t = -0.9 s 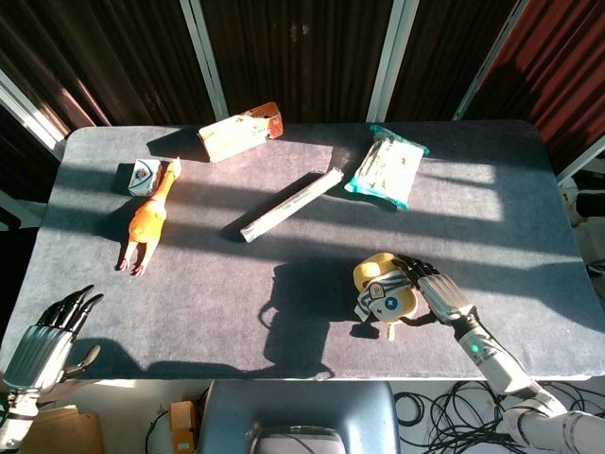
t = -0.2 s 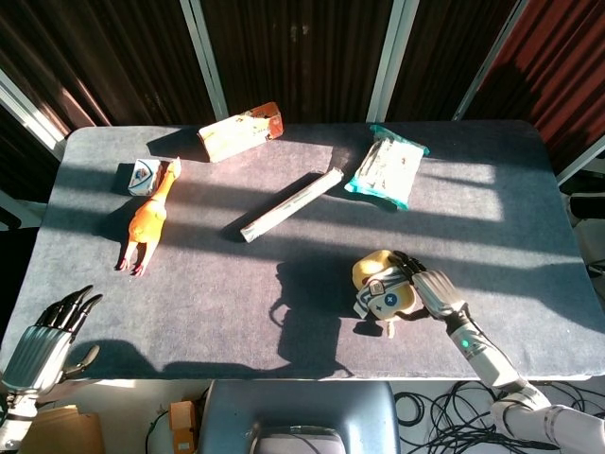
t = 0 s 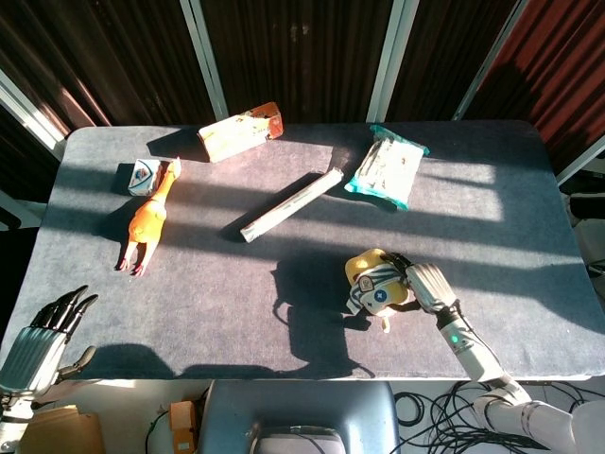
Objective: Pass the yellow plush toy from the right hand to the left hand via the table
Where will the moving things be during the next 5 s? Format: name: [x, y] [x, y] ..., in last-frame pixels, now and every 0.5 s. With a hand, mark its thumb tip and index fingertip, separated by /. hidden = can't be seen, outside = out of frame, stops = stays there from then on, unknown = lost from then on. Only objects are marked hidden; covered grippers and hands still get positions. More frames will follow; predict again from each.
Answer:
yellow plush toy: [376, 284] [339, 274] [285, 285] [278, 286] [282, 287] [284, 287] [285, 287] [287, 286] [298, 284] [300, 285] [292, 285]
left robot hand: [94, 347]/[97, 295] [90, 346]/[94, 296] [85, 343]/[88, 295] [84, 344]/[87, 295] [88, 344]/[91, 295] [115, 331]/[123, 281] [173, 319]/[200, 280] [234, 310]/[260, 279] [267, 310]/[291, 270] [284, 312]/[308, 267] [278, 311]/[302, 269]
right robot hand: [389, 305]/[380, 256] [353, 299]/[344, 249] [299, 304]/[289, 257] [302, 308]/[291, 253] [346, 312]/[333, 250] [440, 324]/[438, 260] [479, 328]/[486, 262] [484, 333]/[493, 264] [488, 331]/[499, 262] [491, 330]/[503, 260] [492, 330]/[504, 260]

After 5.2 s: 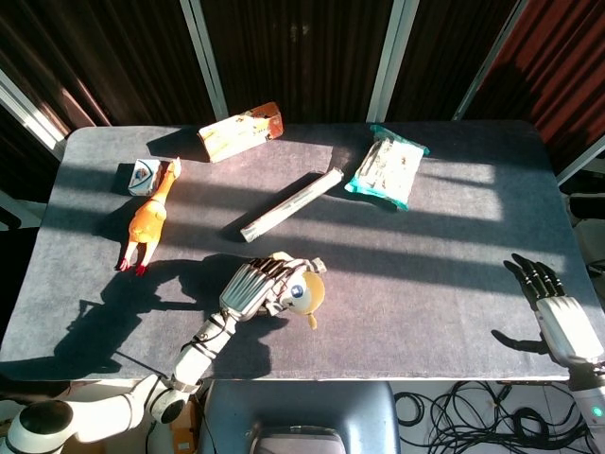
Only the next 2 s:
yellow plush toy: [287, 285] [210, 286] [151, 290] [151, 296] [148, 301]
left robot hand: [271, 310]/[297, 270] [190, 312]/[210, 268] [137, 319]/[149, 270] [137, 320]/[144, 265] [126, 320]/[130, 263]
right robot hand: [492, 331]/[504, 261] [487, 333]/[497, 263] [484, 334]/[492, 265] [482, 336]/[488, 268] [481, 337]/[487, 269]

